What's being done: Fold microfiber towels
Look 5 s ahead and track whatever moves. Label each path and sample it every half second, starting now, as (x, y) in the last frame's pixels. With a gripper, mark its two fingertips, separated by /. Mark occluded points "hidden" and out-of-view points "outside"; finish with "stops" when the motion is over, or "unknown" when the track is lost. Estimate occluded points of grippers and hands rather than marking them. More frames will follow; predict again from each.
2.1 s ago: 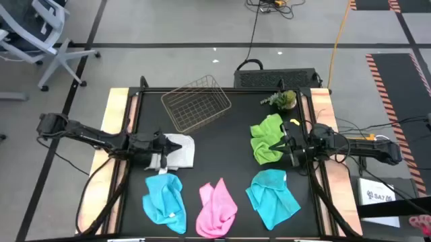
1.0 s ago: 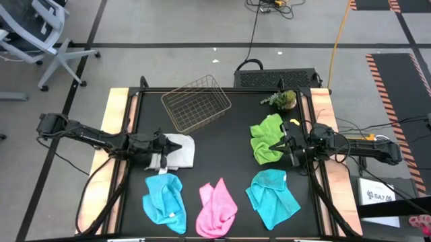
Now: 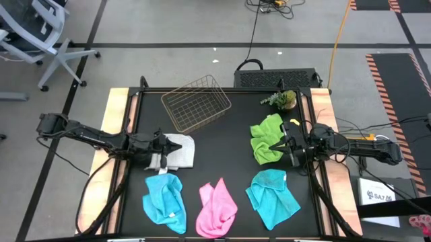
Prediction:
left gripper: (182, 147)/(164, 168) (182, 147)/(164, 168) (181, 142)/(165, 162) (181, 137)/(166, 156) (181, 133)/(166, 151) (180, 134)/(164, 148) (176, 136)/(164, 157) (170, 144)/(160, 167) (161, 163)/(149, 184) (159, 169)/(146, 189) (158, 168)/(146, 186)
right gripper: (269, 148)/(294, 167) (269, 147)/(297, 166) (271, 141)/(297, 161) (273, 134)/(297, 156) (273, 130)/(296, 153) (271, 132)/(295, 153) (270, 125)/(295, 148) (264, 120)/(291, 144) (250, 120)/(279, 143) (246, 119)/(275, 143) (246, 117)/(275, 142)

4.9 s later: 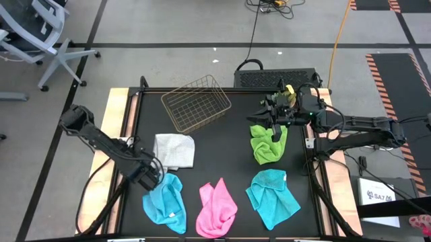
left gripper: (158, 168)/(146, 187) (155, 169)/(148, 180) (152, 169)/(149, 173) (152, 169)/(150, 172) (159, 166)/(157, 168) (167, 161)/(165, 164) (174, 158)/(172, 161) (176, 157)/(175, 160) (176, 157)/(175, 160) (185, 161)/(183, 164) (185, 161)/(184, 164)
right gripper: (246, 118)/(275, 142) (246, 116)/(274, 141) (244, 112)/(268, 138) (229, 122)/(249, 143) (224, 130)/(246, 148) (224, 135)/(247, 154) (215, 147)/(236, 162) (204, 159)/(223, 167) (201, 157)/(218, 163) (203, 155)/(216, 162) (194, 159)/(207, 164)

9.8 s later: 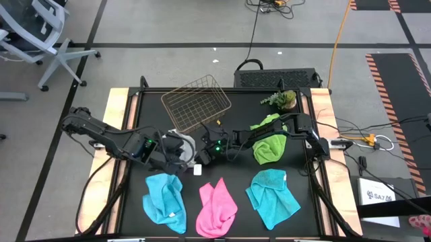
white microfiber towel: (182, 151) (187, 154) (190, 157) (189, 158) (188, 160) (193, 153) (199, 146) (207, 141) (225, 130) (232, 127) (232, 122)
left gripper: (187, 164)/(185, 167) (187, 161)/(186, 164) (187, 159)/(185, 162) (181, 163)/(180, 166) (179, 167)/(177, 170) (185, 135)/(185, 137) (186, 118)/(186, 121) (186, 117)/(185, 120) (194, 109)/(194, 112) (198, 104)/(198, 107) (194, 96)/(194, 99)
right gripper: (195, 159)/(205, 165) (203, 156)/(210, 161) (211, 152)/(214, 155) (212, 147)/(216, 151) (208, 150)/(211, 153) (211, 149)/(213, 152) (214, 148)/(216, 151) (232, 137)/(233, 140) (256, 122)/(258, 125) (265, 118)/(266, 120) (267, 112)/(269, 115)

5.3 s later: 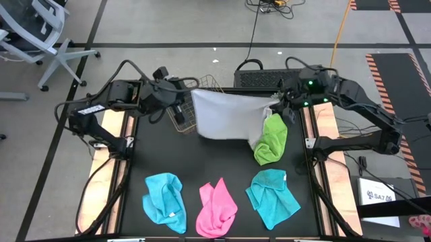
white microfiber towel: (232, 117) (228, 120) (227, 132) (224, 160) (225, 175) (222, 150) (225, 131) (226, 120) (225, 133) (223, 160) (220, 154)
left gripper: (192, 89)/(192, 92) (187, 97)/(187, 100) (187, 118)/(187, 121) (186, 152)/(185, 155) (190, 167)/(189, 170) (195, 127)/(194, 130) (193, 107)/(192, 110) (190, 97)/(189, 99) (186, 117)/(185, 119) (185, 150)/(184, 153) (185, 132)/(184, 135)
right gripper: (270, 106)/(271, 109) (268, 113)/(269, 116) (264, 133)/(265, 136) (258, 171)/(260, 173) (261, 186)/(263, 188) (257, 143)/(258, 145) (259, 120)/(261, 122) (259, 106)/(261, 109) (259, 130)/(260, 133) (256, 170)/(258, 172) (254, 157)/(256, 159)

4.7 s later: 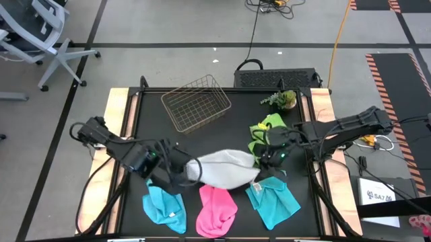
white microfiber towel: (222, 169) (219, 143) (214, 122) (213, 131) (213, 133) (213, 134) (213, 131) (215, 121) (217, 131) (220, 140) (222, 152)
left gripper: (188, 165)/(187, 167) (183, 110)/(182, 113) (179, 99)/(178, 102) (181, 103)/(180, 106) (182, 108)/(181, 110) (183, 113)/(183, 115) (181, 109)/(181, 111) (175, 91)/(174, 93) (175, 108)/(174, 111) (175, 125)/(174, 128) (178, 149)/(178, 152)
right gripper: (255, 179)/(257, 182) (253, 142)/(255, 144) (247, 136)/(249, 138) (244, 135)/(246, 137) (244, 135)/(245, 137) (244, 136)/(246, 138) (248, 127)/(249, 129) (255, 104)/(257, 107) (257, 124)/(259, 126) (259, 144)/(261, 146) (260, 165)/(262, 167)

